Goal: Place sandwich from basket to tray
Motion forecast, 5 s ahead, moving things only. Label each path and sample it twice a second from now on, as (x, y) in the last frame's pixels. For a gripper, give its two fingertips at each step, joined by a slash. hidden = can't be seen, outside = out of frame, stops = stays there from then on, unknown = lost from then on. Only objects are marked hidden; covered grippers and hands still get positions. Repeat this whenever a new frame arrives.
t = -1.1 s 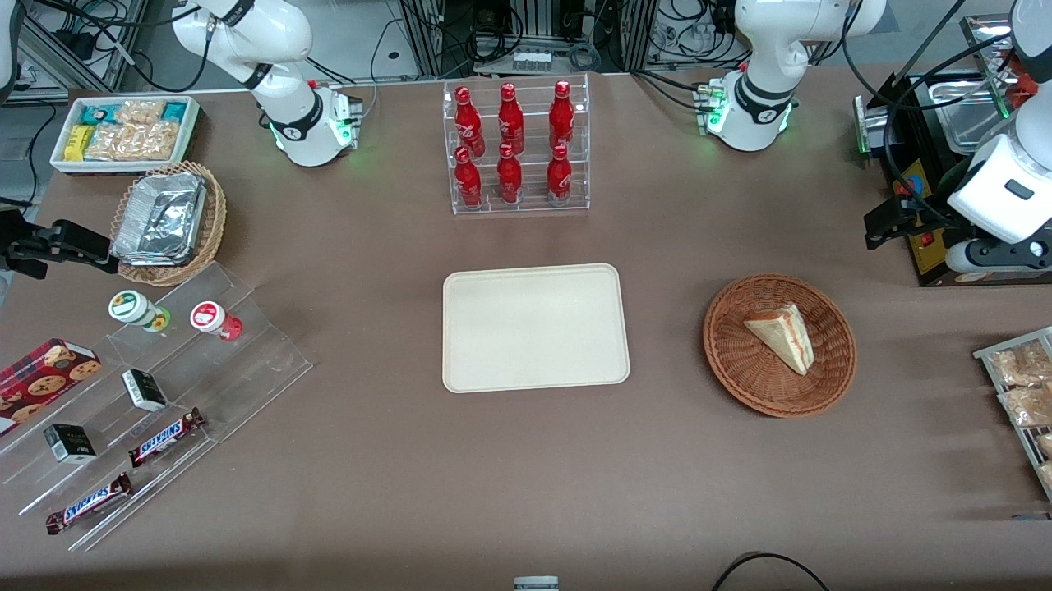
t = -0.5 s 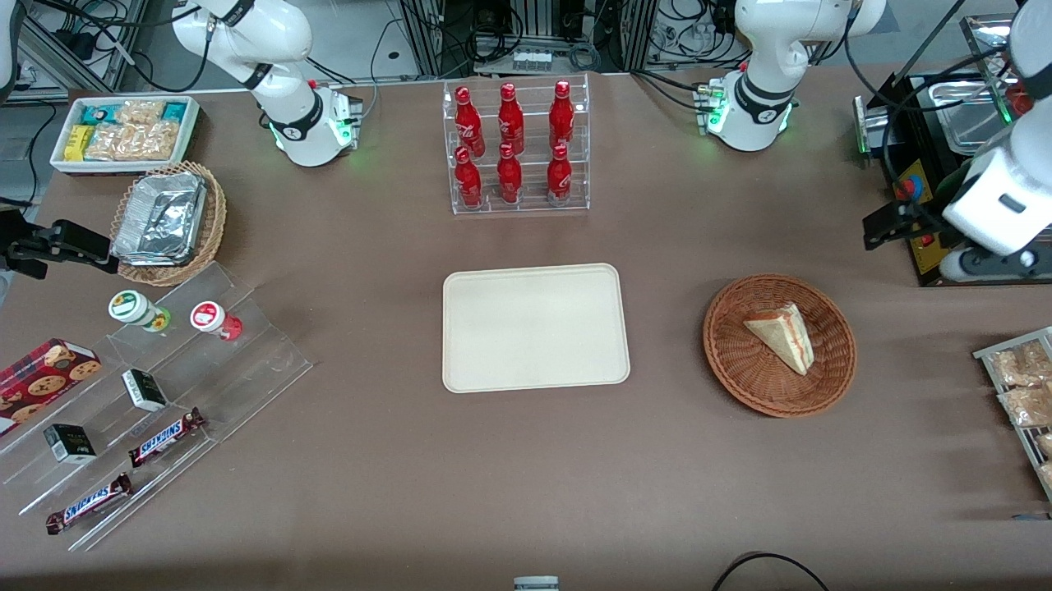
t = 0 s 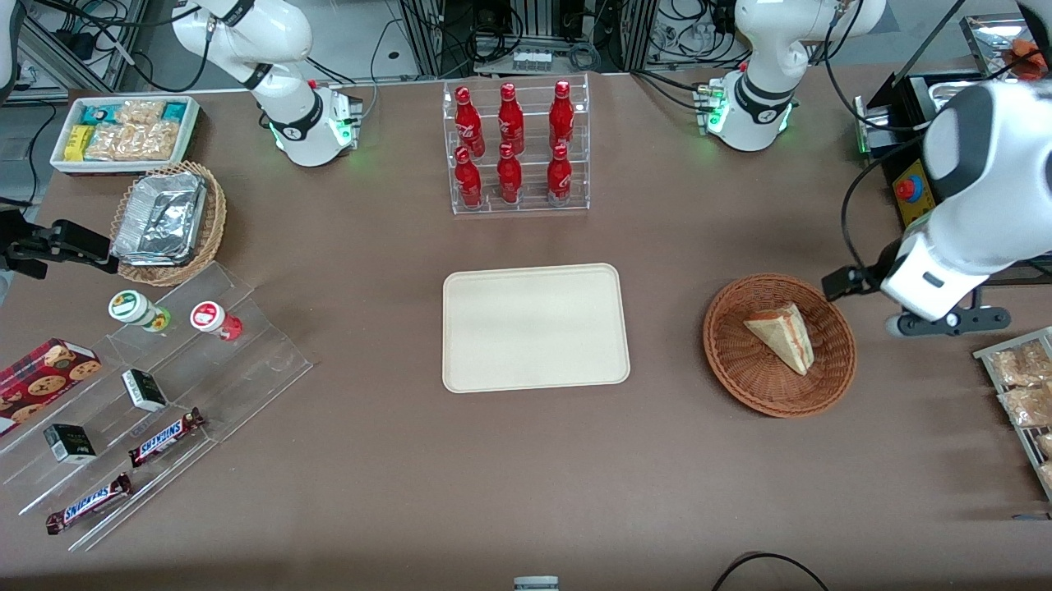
triangular sandwich: (784, 335) (784, 336) (784, 338) (784, 339) (784, 340) (784, 340) (784, 340) (784, 340) (791, 339) (799, 337) (797, 318)
gripper: (831, 295)/(890, 290) (799, 325)/(842, 303) (786, 323)/(824, 299) (775, 328)/(811, 304) (772, 331)/(808, 308) (771, 332)/(807, 309) (770, 332)/(806, 309) (769, 332)/(804, 310) (775, 330)/(794, 317) (797, 321)/(807, 315) (792, 296)/(801, 293)

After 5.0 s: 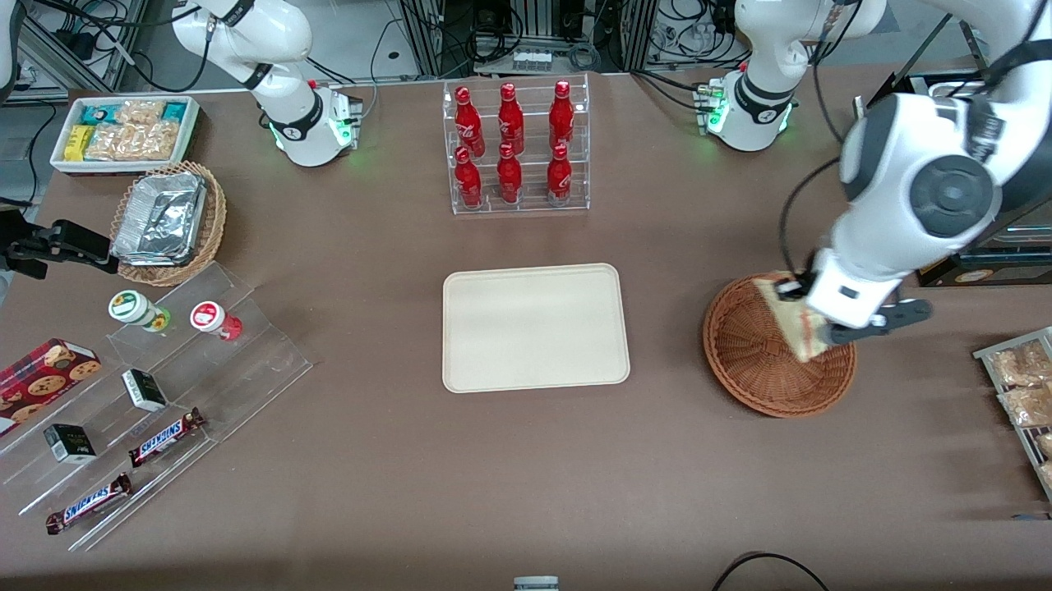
triangular sandwich: (797, 318) (689, 327) (607, 329) (552, 331) (533, 323) (528, 315) stops
gripper: (792, 296)/(801, 293) (684, 297)/(693, 296) (592, 304)/(600, 303) (550, 312)/(557, 312) (525, 308)/(532, 308) (528, 298)/(535, 298) (517, 298)/(542, 298) (538, 297)/(589, 290) (656, 280)/(714, 262) (733, 246)/(796, 234) (809, 201)/(875, 194)

